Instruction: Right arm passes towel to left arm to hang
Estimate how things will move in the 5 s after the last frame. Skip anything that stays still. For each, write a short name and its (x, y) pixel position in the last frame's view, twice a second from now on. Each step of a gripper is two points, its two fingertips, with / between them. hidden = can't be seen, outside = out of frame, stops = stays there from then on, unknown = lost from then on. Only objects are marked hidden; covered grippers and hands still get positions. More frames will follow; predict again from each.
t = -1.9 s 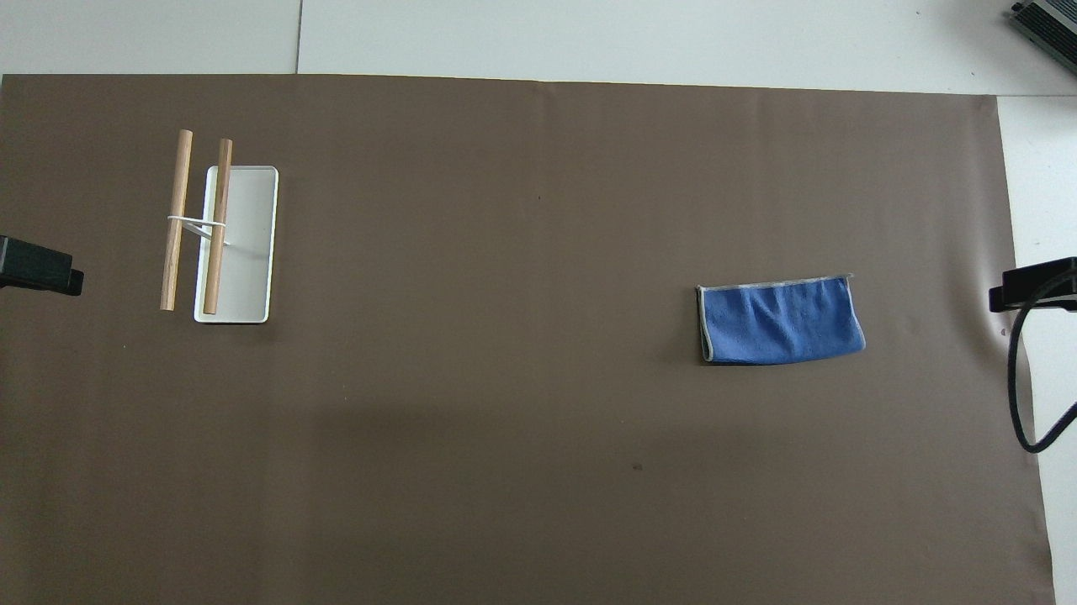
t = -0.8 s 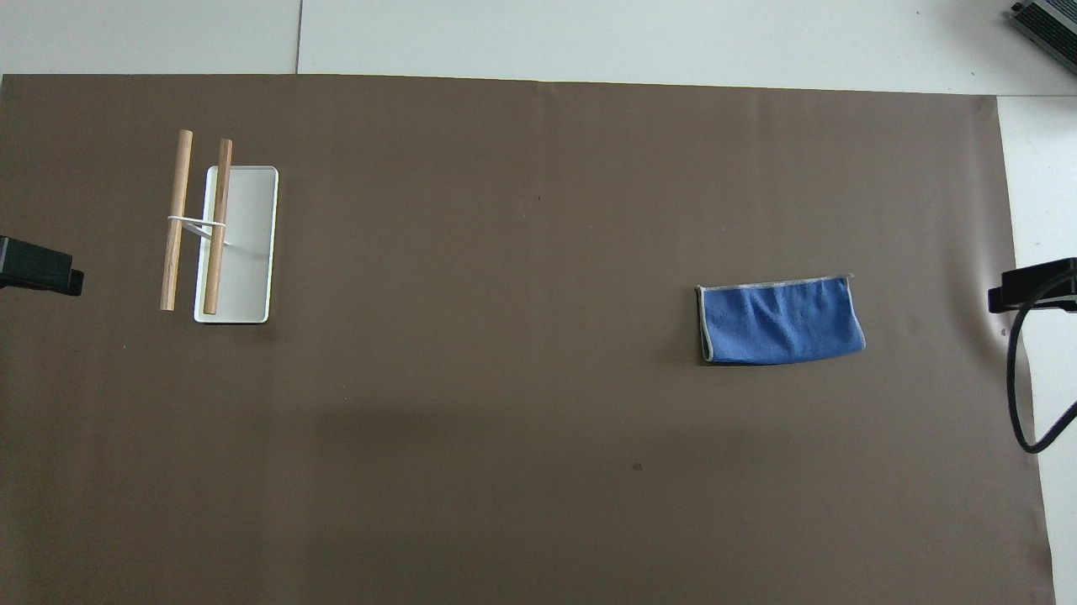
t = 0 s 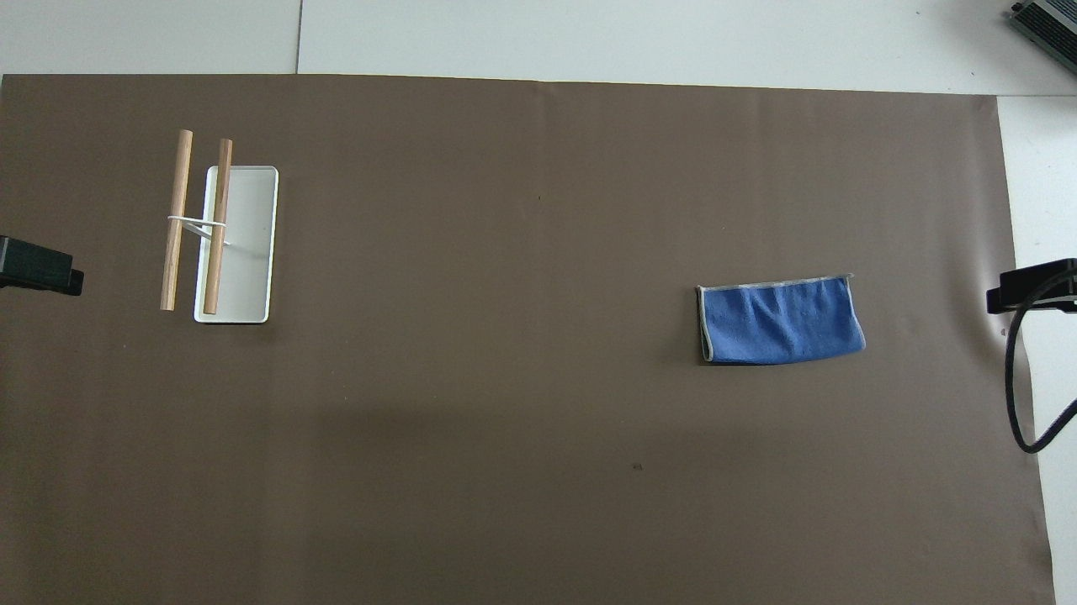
blue towel: (781, 321) (781, 321) (781, 321) (781, 321) (781, 321) (781, 321) (781, 321) (777, 316) (762, 300) (738, 265) (655, 234)
robot's left gripper: (70, 283)/outside (70, 283)/outside (70, 283)/outside (70, 283)/outside (70, 283)/outside (70, 283)/outside (70, 283)/outside (70, 283)/outside (70, 283)/outside (71, 283)/outside (117, 281)/(23, 285)
robot's right gripper: outside/(995, 302) outside/(995, 302) (990, 285)/(906, 282) (881, 291)/(815, 290) (814, 292)/(757, 296) (815, 305)/(760, 311) (816, 313)/(762, 319) (796, 311)/(780, 313) (783, 302)/(781, 303) (755, 258)/(752, 258) (676, 225)/(674, 225)

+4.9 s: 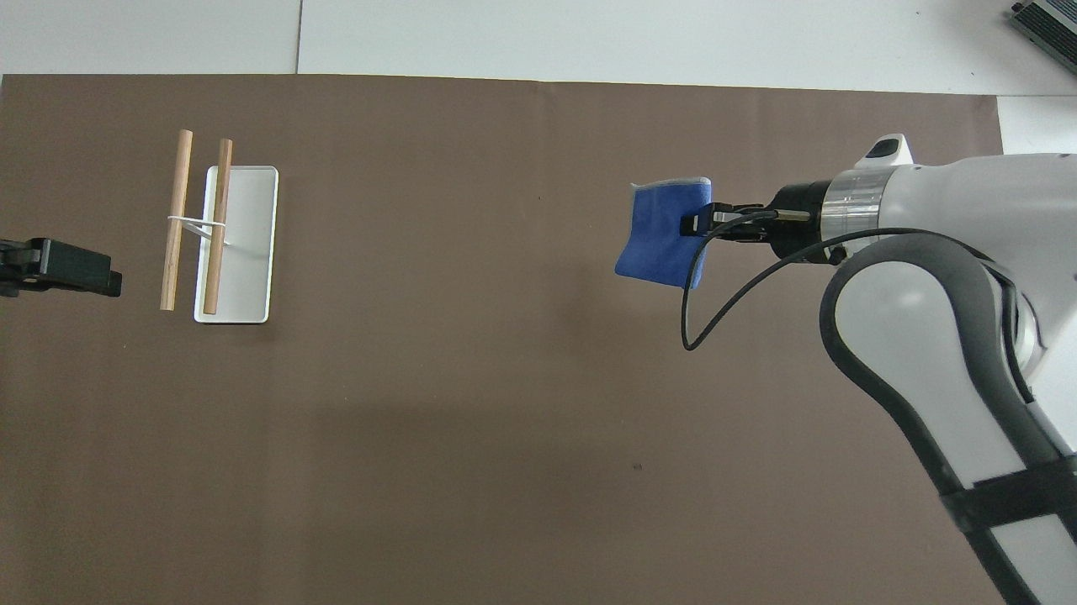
blue towel: (665, 234) (579, 237) (525, 249) (484, 259) (476, 259) (476, 258) (478, 254) (477, 248) (470, 241) (460, 244) (408, 284)
robot's left gripper: (105, 285)/(9, 284) (208, 257)/(141, 298) (294, 254)/(254, 322) (373, 256)/(358, 339) (396, 236)/(411, 324) (421, 228)/(441, 307) (424, 206)/(438, 254) (421, 221)/(421, 223) (406, 214)/(407, 216) stops
robot's right gripper: (687, 226)/(685, 226) (594, 228)/(592, 227) (519, 244)/(518, 243) (498, 243)/(497, 241) (491, 244)/(490, 242) (491, 244)/(490, 242) (491, 243)/(490, 242) (492, 243)/(491, 241) (493, 242)/(492, 240) (510, 235)/(502, 221) (584, 245)/(539, 225)

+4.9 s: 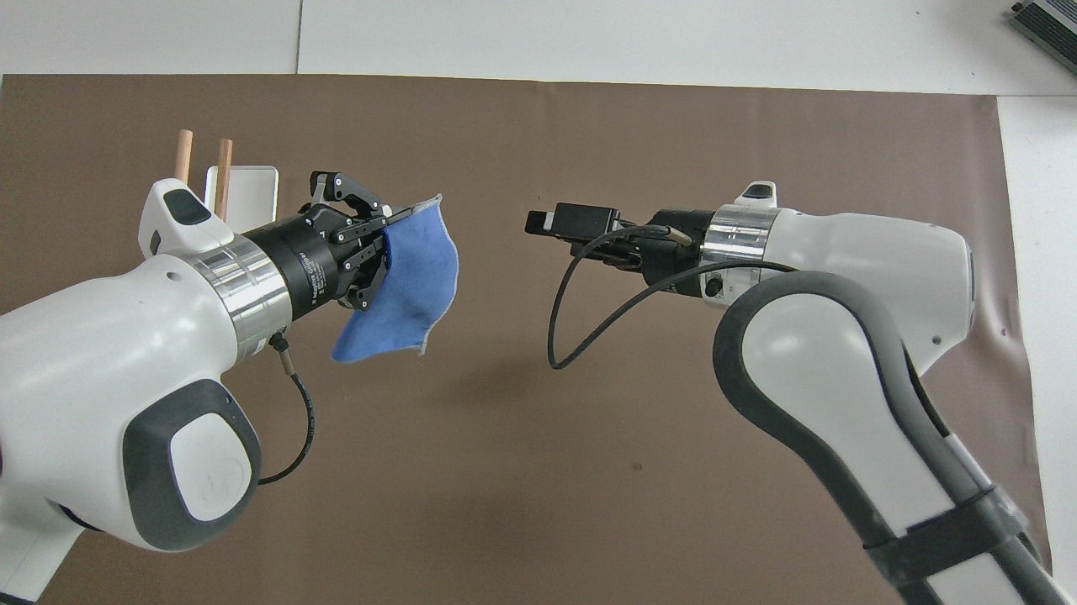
blue towel: (404, 286) (442, 273) (342, 235) (267, 226) (200, 217) (169, 212) (160, 217) (183, 228) (190, 231) (202, 232) (210, 232)
robot's left gripper: (402, 211)/(402, 213) (401, 211)/(402, 213) (321, 188)/(321, 190) (187, 167)/(188, 169) (139, 146)/(140, 148) (64, 147)/(65, 149) (53, 176)/(54, 177) (87, 213)/(89, 215) (104, 236)/(105, 237) (66, 230)/(110, 268) (3, 172)/(69, 233)
robot's right gripper: (572, 244)/(532, 223) (710, 235)/(646, 235) (867, 241)/(792, 240) (964, 244)/(877, 238) (1030, 259)/(940, 247) (1041, 302)/(951, 290) (1066, 308)/(973, 294) outside/(983, 298) (1071, 310)/(975, 303) stops

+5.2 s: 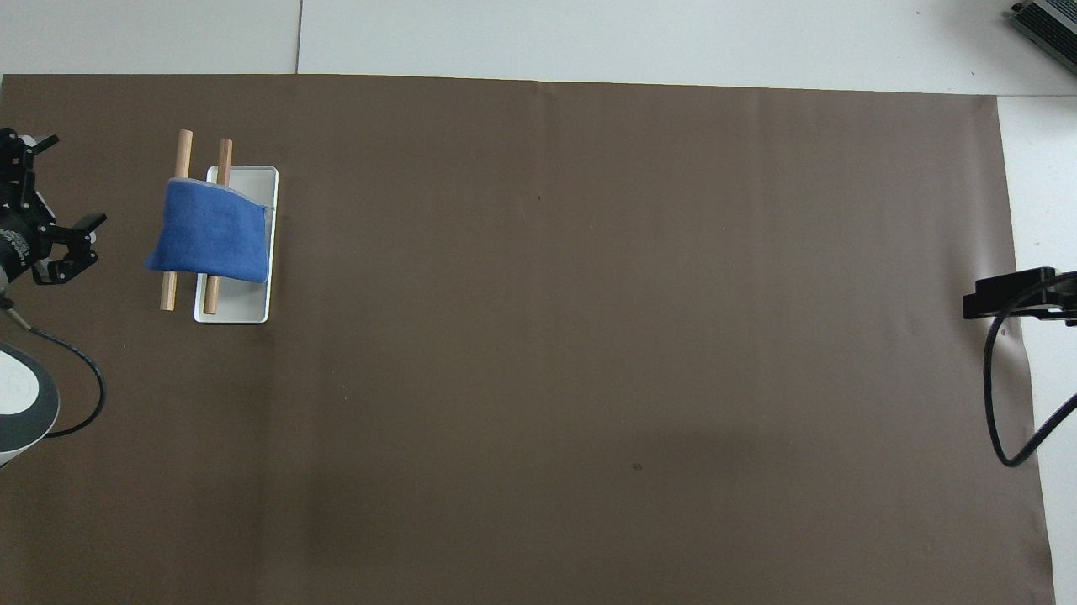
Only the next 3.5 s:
robot's left gripper: (44, 140)/(90, 212) (209, 123)/(210, 194) (313, 183)/(261, 227) (259, 220)/(176, 227) (209, 229)/(117, 228) (151, 255)/(54, 246) (100, 285)/(1, 272) (93, 295)/outside
robot's right gripper: (1067, 314)/(971, 307) (1070, 318)/(975, 310) (1075, 329)/(979, 320) stops

